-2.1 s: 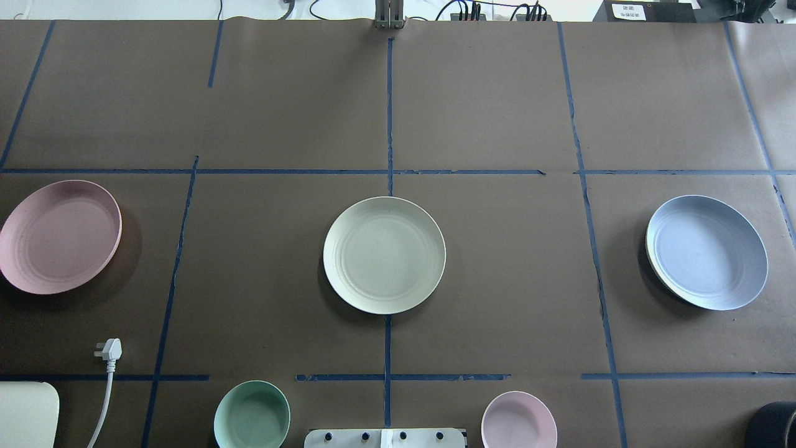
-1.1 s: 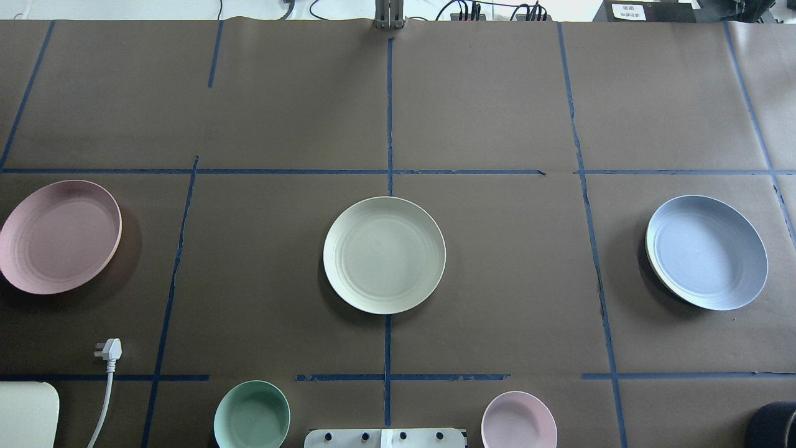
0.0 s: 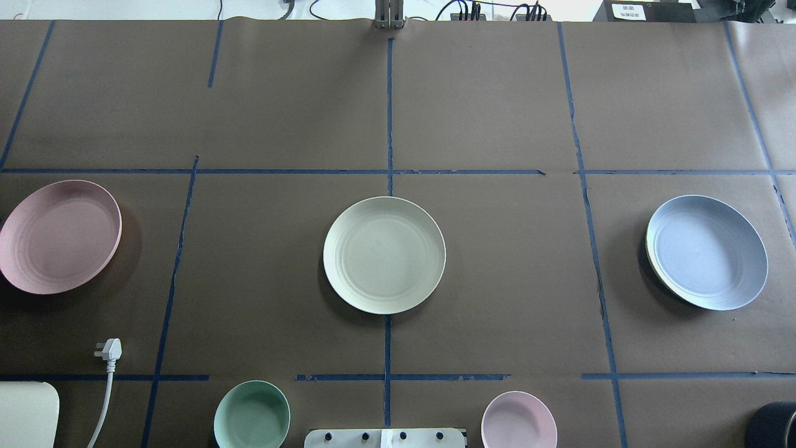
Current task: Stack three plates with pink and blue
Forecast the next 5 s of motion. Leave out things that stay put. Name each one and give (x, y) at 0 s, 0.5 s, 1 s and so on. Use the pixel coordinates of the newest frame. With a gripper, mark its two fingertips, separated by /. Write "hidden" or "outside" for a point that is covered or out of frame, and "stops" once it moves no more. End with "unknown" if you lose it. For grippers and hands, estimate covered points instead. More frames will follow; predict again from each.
pink plate: (60, 236) (60, 236) (88, 226) (185, 209) (275, 203) (315, 221) (355, 239) (384, 253) stops
blue plate: (706, 251) (706, 251) (706, 251) (706, 251) (706, 251) (706, 251) (706, 251) (706, 251) (706, 251) (706, 251) (664, 244)
robot's left gripper: outside outside outside/(2, 224) (85, 190)/(87, 190) (238, 200)/(240, 200) (305, 236)/(309, 236) (272, 210)/(309, 209) (248, 192)/(291, 188) (245, 190)/(289, 185) stops
robot's right gripper: (781, 182)/outside (771, 184)/outside (762, 188)/(794, 176) (759, 185)/(790, 173) (756, 187)/(785, 176) (754, 188)/(781, 178) (750, 188)/(777, 177) (749, 213)/(778, 206) (713, 220)/(741, 217) (694, 233)/(717, 232) (686, 234)/(689, 234)

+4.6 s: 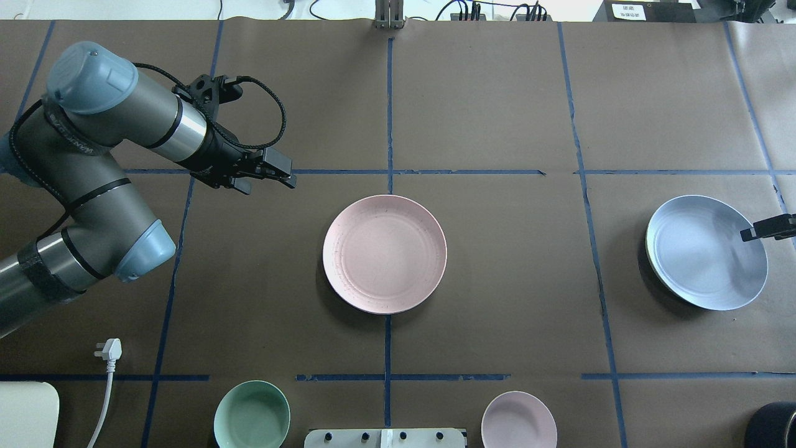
blue plate: (706, 251) (650, 242) (574, 231) (456, 239) (382, 256) stops
robot's left gripper: (242, 188)/(285, 183) (242, 188)/(286, 182) (243, 186)/(287, 180) (241, 183)/(285, 176) (240, 181)/(284, 173) (202, 175)/(246, 166) (52, 150)/(97, 151) outside outside outside outside
robot's right gripper: (692, 235)/(709, 234) (674, 233)/(676, 233) (574, 217)/(575, 218) (463, 234)/(465, 234) (417, 253)/(434, 254) (476, 205)/(513, 215) (638, 169)/(671, 173) (775, 167)/outside outside stops

